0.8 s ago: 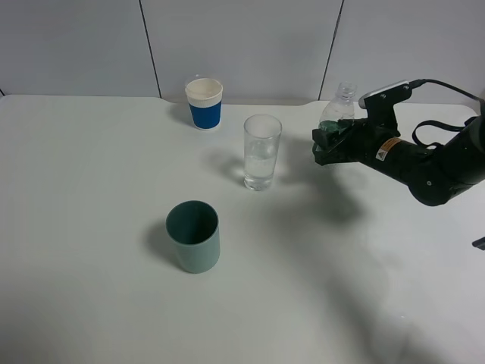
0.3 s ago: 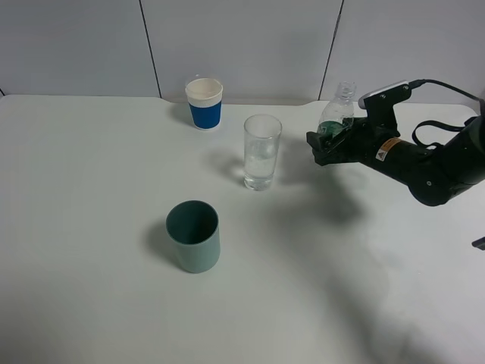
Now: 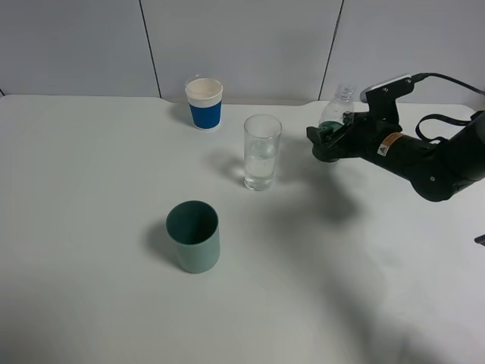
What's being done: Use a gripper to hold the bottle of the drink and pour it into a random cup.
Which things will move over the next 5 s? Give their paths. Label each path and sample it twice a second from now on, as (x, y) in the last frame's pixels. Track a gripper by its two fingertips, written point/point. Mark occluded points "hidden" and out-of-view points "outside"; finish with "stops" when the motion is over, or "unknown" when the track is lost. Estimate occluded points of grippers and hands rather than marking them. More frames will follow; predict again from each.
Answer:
black robot gripper: (318, 154)/(309, 130) (324, 123)/(313, 97) (358, 80)/(347, 47) outside outside outside outside outside outside outside outside

